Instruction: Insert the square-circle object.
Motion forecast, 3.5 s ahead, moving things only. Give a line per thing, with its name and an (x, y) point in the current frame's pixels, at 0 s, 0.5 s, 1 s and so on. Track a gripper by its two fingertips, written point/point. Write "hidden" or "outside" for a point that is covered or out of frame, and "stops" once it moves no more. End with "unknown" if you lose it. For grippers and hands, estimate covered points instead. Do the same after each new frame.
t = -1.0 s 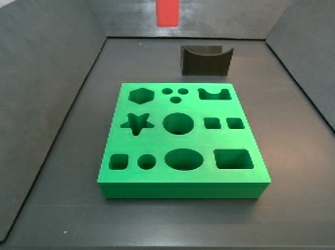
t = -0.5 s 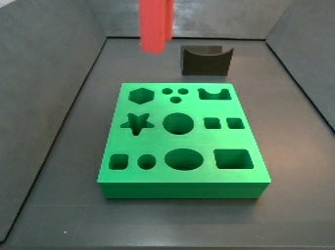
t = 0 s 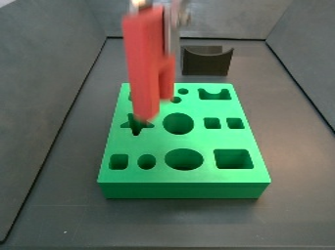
red square-circle peg: (148, 62) (143, 79) (138, 97) (133, 115) (122, 124) (127, 134) (129, 146) (128, 145)
robot gripper: (142, 47)/(170, 54) (134, 67)/(162, 72) (125, 87)/(154, 90) (116, 107)/(147, 109) (104, 117)/(135, 117) (110, 127)/(141, 127) (113, 139)/(143, 141) (113, 139)/(142, 140)

